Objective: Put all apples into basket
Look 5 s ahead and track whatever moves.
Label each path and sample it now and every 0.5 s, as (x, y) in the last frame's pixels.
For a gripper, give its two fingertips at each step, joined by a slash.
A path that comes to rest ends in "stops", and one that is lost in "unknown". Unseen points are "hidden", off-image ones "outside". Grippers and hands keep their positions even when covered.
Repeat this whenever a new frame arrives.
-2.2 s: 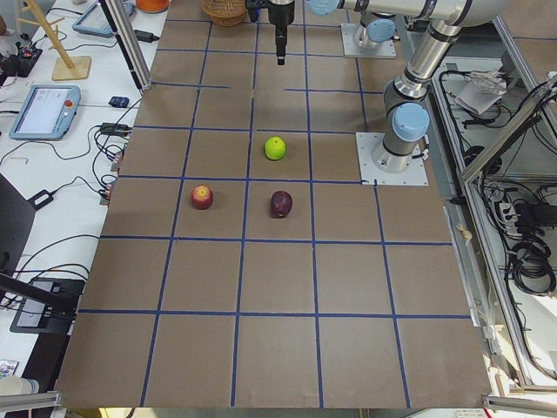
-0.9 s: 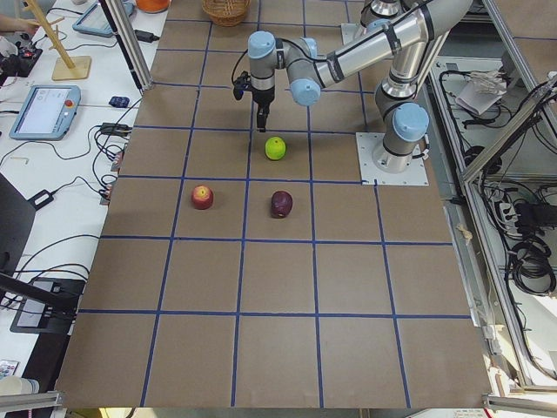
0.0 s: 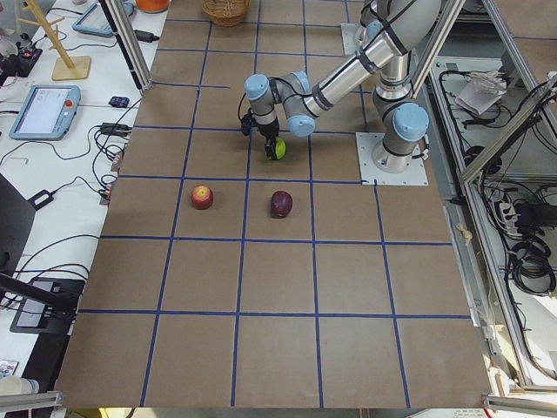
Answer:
green apple: (275, 148) (265, 122) (255, 97) (251, 87) (251, 85) (251, 84) hidden hidden (251, 84) (248, 76) (244, 64)
dark purple apple: (281, 204) (281, 204) (281, 204) (281, 204) (281, 204) (281, 204) (281, 204) (281, 204) (281, 204) (277, 195) (272, 182)
robot's left gripper: (275, 159)/(277, 142) (273, 151)/(271, 136) (260, 106)/(252, 93) (258, 93)/(248, 82) (254, 89)/(242, 76) (245, 102)/(239, 86) (247, 140)/(250, 121) (265, 190)/(274, 169) (275, 210)/(283, 188) (276, 214)/(284, 193) (275, 213)/(281, 193)
robot's right gripper: outside outside outside outside outside (264, 6)/outside (262, 45)/(262, 32) (254, 70)/(255, 57) (250, 82)/(250, 70) (249, 88)/(250, 76) (248, 88)/(249, 78)

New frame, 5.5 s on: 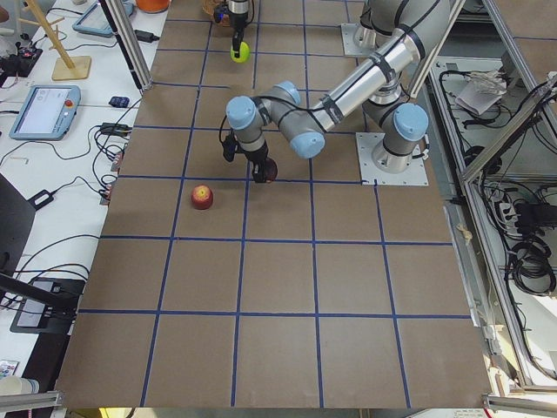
dark purple apple: (266, 170) (256, 115) (252, 90) (252, 86) (253, 83) hidden (253, 82) (253, 82) hidden hidden hidden
red-yellow apple: (202, 197) (202, 197) (202, 197) (202, 197) (202, 197) (202, 197) (202, 197) (202, 197) (210, 186) (226, 164) (242, 140)
robot's left gripper: (263, 178)/(264, 158) (253, 118)/(249, 103) (255, 89)/(248, 76) (257, 87)/(250, 72) (243, 92)/(238, 76) (209, 138)/(213, 119) (194, 185)/(205, 165) (197, 202)/(208, 183) (201, 206)/(210, 187) (219, 182)/(222, 166) (251, 147)/(249, 132)
robot's right gripper: (237, 56)/(240, 47) (232, 11)/(234, 2) outside outside outside outside (235, 17)/(239, 6) (238, 55)/(248, 44) (243, 76)/(256, 66) (247, 82)/(260, 72) (249, 86)/(262, 75)

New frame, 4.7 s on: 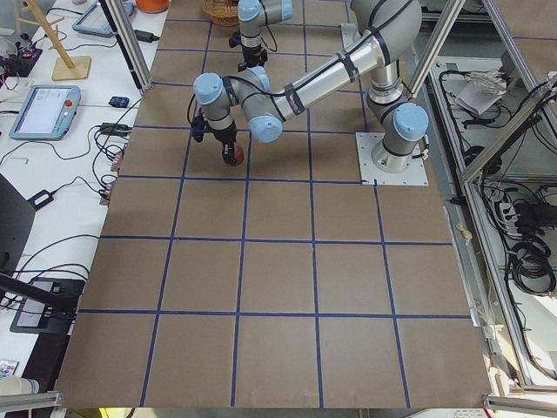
red-yellow apple: (233, 154) (250, 127) (261, 104) (260, 88) (259, 85) stops
robot's left gripper: (234, 164)/(234, 148) (261, 129)/(257, 115) (267, 113)/(262, 100) (265, 94)/(257, 82) (263, 89)/(255, 77) (266, 72)/(257, 57) (282, 57)/(280, 41) (281, 72)/(282, 55) (275, 68)/(274, 51) stops
robot's right gripper: (248, 84)/(261, 74) (250, 89)/(262, 79) (240, 75)/(251, 67) (228, 26)/(237, 18) outside outside (227, 1)/outside (228, 2)/outside (241, 33)/(246, 20) (254, 65)/(260, 51) (251, 80)/(257, 68)

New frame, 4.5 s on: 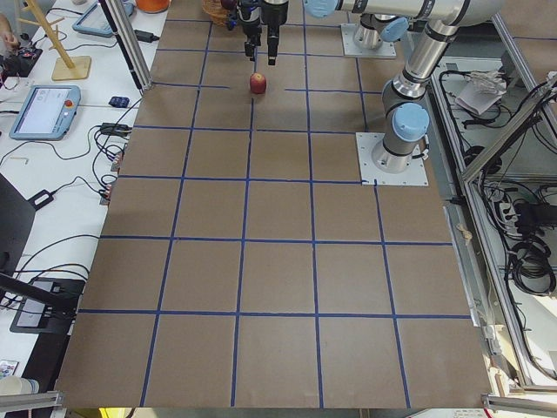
red-yellow apple: (258, 84) (258, 84) (257, 82) (253, 75) (250, 68) (238, 31) (230, 3) stops
robot's right gripper: (254, 63)/(259, 49) (252, 79)/(258, 67) (252, 88)/(258, 76) (257, 93)/(262, 82) (247, 76)/(253, 67) (230, 24)/(237, 15) (229, 3)/outside (228, 11)/(232, 3) (227, 10)/outside outside outside

